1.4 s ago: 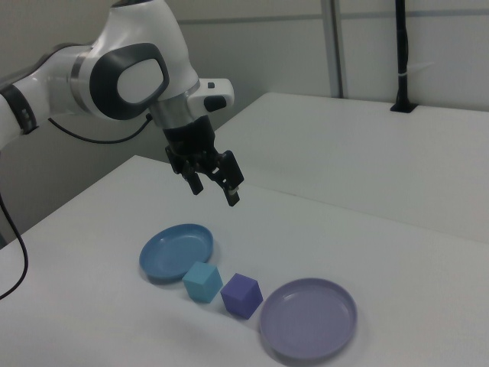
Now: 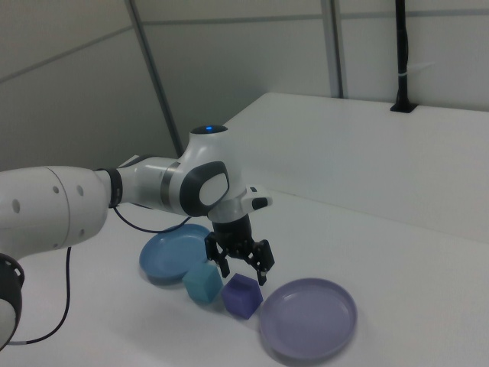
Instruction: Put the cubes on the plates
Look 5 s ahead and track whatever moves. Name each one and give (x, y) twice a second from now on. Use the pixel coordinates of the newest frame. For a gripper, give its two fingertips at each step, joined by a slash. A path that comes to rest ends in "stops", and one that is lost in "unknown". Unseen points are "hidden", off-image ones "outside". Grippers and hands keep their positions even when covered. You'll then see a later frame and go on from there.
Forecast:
purple cube: (241, 296) (243, 296) (245, 297) (272, 297) (293, 298) (297, 302) (300, 305) stops
gripper: (262, 283)/(228, 277) (258, 290)/(225, 284) (256, 298)/(234, 295) (268, 280)/(248, 275) (307, 305)/(286, 297) (307, 292)/(275, 280) (248, 267)/(218, 260) (219, 273)/(190, 268) (219, 272)/(190, 267) (216, 272)/(187, 263) (213, 288)/(185, 281)

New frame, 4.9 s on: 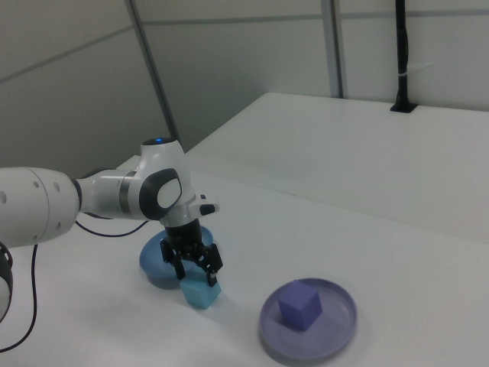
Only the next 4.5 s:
light blue cube: (200, 288) (202, 286) (198, 276) (192, 263) (186, 250) stops
gripper: (213, 284)/(184, 277) (210, 292)/(191, 288) (184, 245)/(168, 241) (187, 252)/(172, 248) (188, 231)/(165, 224) (187, 203)/(162, 196) (193, 205)/(159, 197) (203, 219)/(169, 209) (209, 222)/(175, 211) unknown

